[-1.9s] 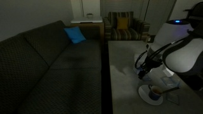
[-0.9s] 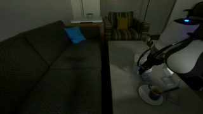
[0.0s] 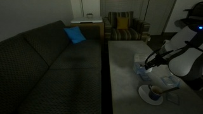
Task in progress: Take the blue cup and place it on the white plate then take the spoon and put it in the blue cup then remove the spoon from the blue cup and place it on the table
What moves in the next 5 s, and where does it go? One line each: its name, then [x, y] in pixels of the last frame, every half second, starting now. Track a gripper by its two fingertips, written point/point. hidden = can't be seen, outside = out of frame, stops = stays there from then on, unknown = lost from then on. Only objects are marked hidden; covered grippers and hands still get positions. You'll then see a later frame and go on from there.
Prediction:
gripper: [156, 65]/[146, 69] [157, 67]/[146, 69] [159, 67]/[147, 69] [163, 70]/[152, 71] [161, 70]/[150, 71] [157, 74]/[146, 75] [154, 75]/[144, 76] [154, 75]/[143, 76] [154, 75]/[144, 76] [153, 76]/[143, 76] [160, 76]/[148, 77]

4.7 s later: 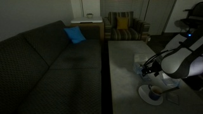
gripper: [154, 75]/[143, 76] [162, 76]/[150, 77] [158, 79]/[148, 81] [163, 80]/[156, 84] [165, 81]/[158, 86] [167, 85]/[165, 91] [167, 83]/[167, 90] [165, 83]/[166, 90] [162, 83]/[163, 90] [163, 84]/[164, 90] [166, 89]/[167, 96]

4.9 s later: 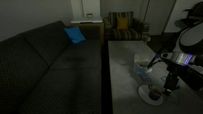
gripper: [165, 88]/[167, 94] [169, 92]/[169, 99] [171, 88]/[170, 93] [171, 85]/[170, 89] [170, 87]/[169, 89] [170, 86]/[169, 90] [175, 90]/[175, 94] [174, 90]/[174, 92] [173, 90]/[173, 91] stops

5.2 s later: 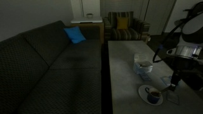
metal spoon: [164, 91] [162, 88] [163, 87] [164, 85] [166, 78] [171, 76] [172, 81] [167, 84] [165, 85] [165, 87] [165, 88]
gripper: [172, 90]/[172, 90] [171, 87]/[171, 88] [173, 86]/[172, 87] [174, 84]/[174, 85] [174, 76]/[172, 77] [181, 76]/[179, 77] [181, 84]/[179, 84] [169, 89]/[167, 89] [168, 89]/[166, 89] [174, 92]/[167, 91] [177, 92]/[162, 92]

